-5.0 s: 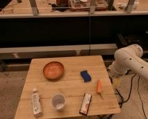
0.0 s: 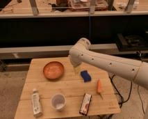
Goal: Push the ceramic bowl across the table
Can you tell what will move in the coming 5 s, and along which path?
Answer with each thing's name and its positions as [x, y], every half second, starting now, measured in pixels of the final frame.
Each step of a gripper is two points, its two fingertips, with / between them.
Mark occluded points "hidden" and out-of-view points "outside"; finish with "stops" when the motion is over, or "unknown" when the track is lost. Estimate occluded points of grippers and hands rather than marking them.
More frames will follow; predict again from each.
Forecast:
robot's right gripper: [75, 72]/[69, 57] [71, 72]/[64, 57] [69, 69]/[63, 59] [70, 71]/[62, 56] [67, 68]/[62, 59] [65, 66]/[62, 62] [64, 66]/[63, 63] [64, 67]/[62, 64] [63, 67]/[61, 65] stops

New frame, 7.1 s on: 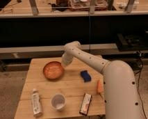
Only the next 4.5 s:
orange ceramic bowl: [54, 71] [54, 71] [54, 71] [54, 71] [55, 71] [58, 71] [61, 72] [63, 72] [64, 73] [65, 73]
robot's right gripper: [63, 68]/[61, 65] [59, 69]/[57, 67] [57, 71]/[55, 69] [58, 73]/[56, 71] [61, 74]/[57, 71] [63, 74]/[62, 73] [67, 74]/[66, 73] [68, 75]/[66, 74] [68, 76]/[66, 75] [69, 76]/[67, 75]

